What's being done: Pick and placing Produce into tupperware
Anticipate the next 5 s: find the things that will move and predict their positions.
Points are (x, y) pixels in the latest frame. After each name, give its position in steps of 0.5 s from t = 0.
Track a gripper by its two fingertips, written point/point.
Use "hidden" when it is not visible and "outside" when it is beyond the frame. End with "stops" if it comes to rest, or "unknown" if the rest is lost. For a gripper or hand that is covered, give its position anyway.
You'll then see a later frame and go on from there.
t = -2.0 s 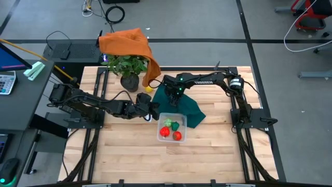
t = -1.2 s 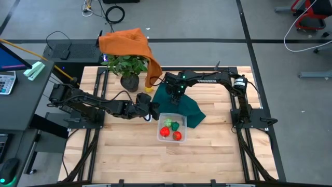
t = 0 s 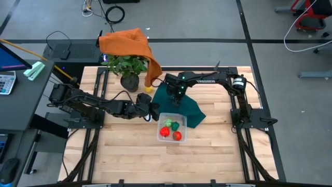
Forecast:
robot's right gripper: (175, 102)/(176, 98) (178, 104)/(179, 101) (176, 101)/(177, 99) (178, 101)/(179, 98) (182, 99)/(183, 97) (184, 112)/(185, 109) (178, 119)/(179, 117) (178, 124)/(179, 121) (178, 126)/(180, 123) (178, 126)/(180, 122) (172, 123)/(174, 119)

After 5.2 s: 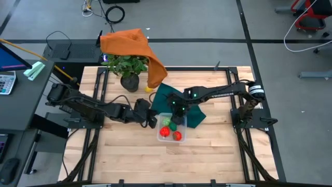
robot's left gripper: (157, 111)/(158, 112) (140, 104)/(141, 105) (136, 100)/(137, 100) (137, 101)/(139, 102) (137, 101)/(139, 102) (145, 98)/(148, 100) (147, 96)/(149, 101) (146, 91)/(148, 98) (149, 90)/(151, 98) (150, 87)/(151, 95) (149, 87)/(151, 95)
robot's right gripper: (174, 119)/(176, 115) (171, 112)/(173, 108) (162, 104)/(164, 99) (163, 96)/(165, 91) (164, 95)/(167, 90) (170, 98)/(172, 93) (171, 99)/(173, 93) (169, 104)/(168, 98) stops

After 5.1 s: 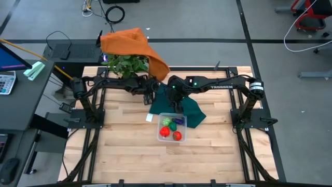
robot's left gripper: (149, 87)/(151, 94) (149, 87)/(151, 94) (150, 84)/(152, 92) (150, 85)/(152, 94) (151, 87)/(153, 96) (149, 92)/(152, 100) (150, 97)/(150, 101) (154, 96)/(155, 98) (150, 93)/(154, 101) (147, 94)/(150, 103) (144, 97)/(147, 105)

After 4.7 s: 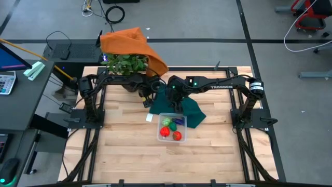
orange cloth: (135, 50) (145, 56) (149, 56) (153, 55) (155, 54) (163, 52) (200, 84) (198, 85) stops
potted plant: (127, 66) (134, 69) (137, 68) (139, 66) (142, 63) (148, 61) (165, 76) stops
robot's left gripper: (146, 94)/(149, 103) (147, 99)/(149, 106) (147, 98)/(149, 103) (147, 96)/(150, 103) (148, 95)/(151, 102) (147, 94)/(150, 100) (149, 93)/(153, 98) (151, 91)/(155, 97) (148, 92)/(153, 98) (147, 94)/(154, 101) (148, 95)/(153, 102)

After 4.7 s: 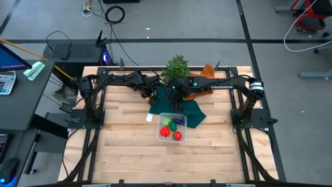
yellow toy fruit: (149, 98) (149, 98) hidden hidden hidden (157, 94) (162, 105) (164, 114) (167, 122) (169, 123) (171, 123)
robot's left gripper: (147, 95)/(153, 102) (149, 96)/(153, 101) (149, 96)/(153, 100) (149, 96)/(153, 100) (149, 93)/(153, 97) (152, 92)/(157, 96) (159, 104)/(163, 109) (163, 112)/(167, 118) (167, 122)/(169, 128) (167, 121)/(169, 127) (170, 120)/(172, 127)
robot's right gripper: (169, 107)/(168, 101) (169, 107)/(168, 101) (169, 107)/(168, 101) (169, 107)/(168, 101) (169, 107)/(168, 101) (169, 107)/(168, 101) (171, 108)/(171, 101) (173, 108)/(174, 102) (176, 109)/(177, 103) (187, 111)/(187, 105) (192, 119)/(192, 113)

